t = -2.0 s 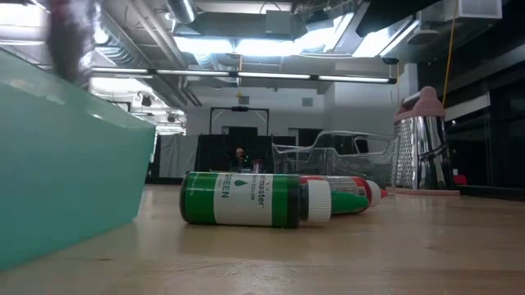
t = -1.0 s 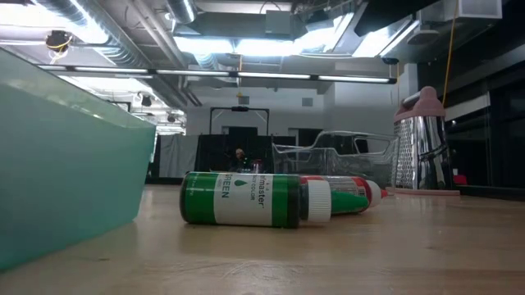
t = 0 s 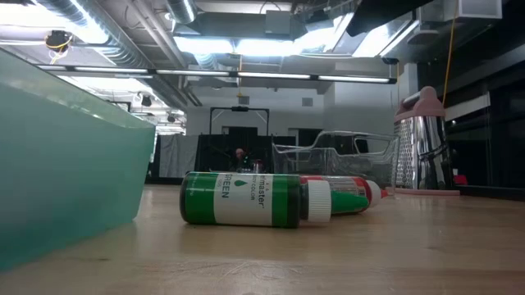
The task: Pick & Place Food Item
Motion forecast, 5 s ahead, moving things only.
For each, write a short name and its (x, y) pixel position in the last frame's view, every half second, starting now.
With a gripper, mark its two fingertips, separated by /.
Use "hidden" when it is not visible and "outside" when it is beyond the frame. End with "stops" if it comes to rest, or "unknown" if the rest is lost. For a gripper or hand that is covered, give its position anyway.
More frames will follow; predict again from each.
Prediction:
robot's left gripper: outside (169, 35)/(164, 33) (228, 95)/(232, 92) (252, 129)/(256, 130) (266, 122)/(272, 119) stops
robot's right gripper: (350, 25)/(360, 25) (342, 30)/(352, 29) (344, 33)/(353, 31) outside outside outside outside outside outside outside outside

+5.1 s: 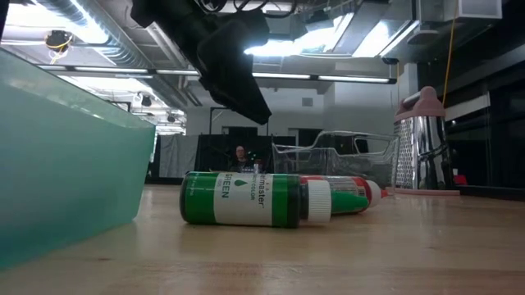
yellow food coloring bottle: hidden hidden hidden hidden hidden hidden (214, 183) (227, 171) (264, 110) (289, 80) (297, 90)
robot's left gripper: (265, 124)/(269, 120) (266, 121)/(267, 118) (272, 116)/(274, 111) (248, 144)/(251, 146) (260, 168)/(269, 167) (247, 188)/(256, 189) (240, 198)/(247, 200) (244, 196)/(247, 198) (290, 122)/(294, 118) outside (340, 21)/(344, 17)

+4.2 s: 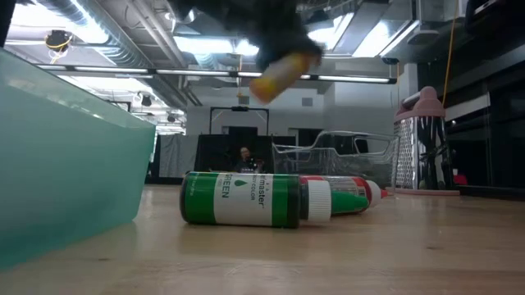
yellow food coloring bottle: (285, 74) (292, 84) (300, 94) (308, 104) (303, 113) (292, 120) (288, 147) (290, 147) hidden hidden hidden
robot's left gripper: (322, 62)/(326, 54) outside (328, 51)/(332, 48) (315, 83)/(318, 80) (309, 92)/(313, 90) (299, 98)/(302, 96) (296, 125)/(300, 122) (298, 123)/(301, 122) (298, 123)/(302, 121) (312, 126)/(314, 125) (298, 114)/(294, 117)

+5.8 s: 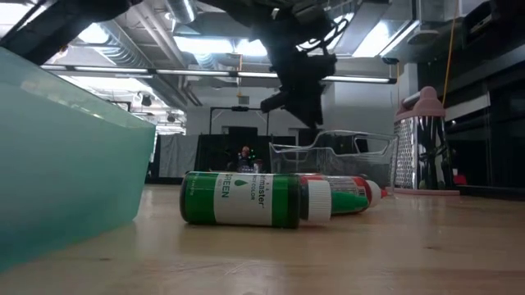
black food coloring bottle: hidden hidden hidden hidden hidden hidden hidden (269, 179) (288, 137) (323, 78) (339, 80)
robot's left gripper: (320, 125)/(315, 129) (303, 142)/(297, 145) (301, 142)/(293, 145) (307, 168)/(301, 172) (313, 185)/(307, 189) (310, 191)/(304, 195) (298, 193)/(293, 197) (297, 194)/(296, 195) (317, 130)/(316, 130) (343, 17)/(343, 16) (346, 52)/(346, 52)

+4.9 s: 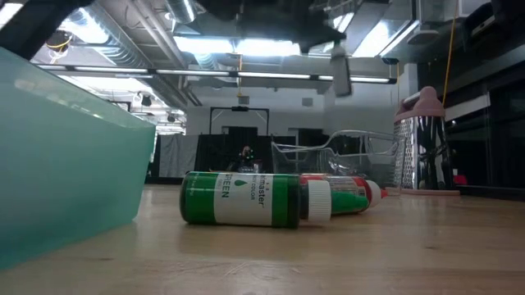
black food coloring bottle: (340, 70) (333, 120) (326, 137) (321, 148) (311, 156) (317, 153) (315, 157) (315, 157) (315, 157) hidden hidden
robot's left gripper: (346, 37)/(346, 37) (340, 92)/(340, 92) (332, 109)/(332, 109) (329, 122)/(330, 122) (319, 132)/(320, 132) (325, 129)/(325, 128) (324, 131)/(324, 131) stops

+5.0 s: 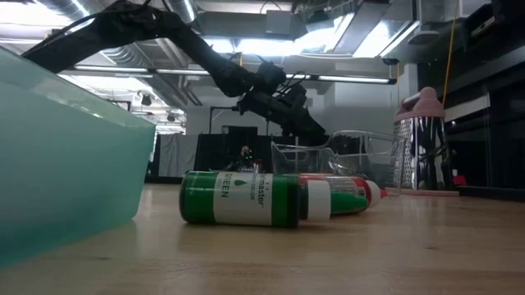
robot's left gripper: (324, 134)/(326, 132) (328, 126)/(329, 125) (341, 108)/(346, 100) (338, 34)/(347, 30) outside outside (223, 108)/(237, 105) (253, 145)/(266, 141) (243, 184)/(254, 188) (240, 202)/(245, 207) (301, 75)/(307, 71)

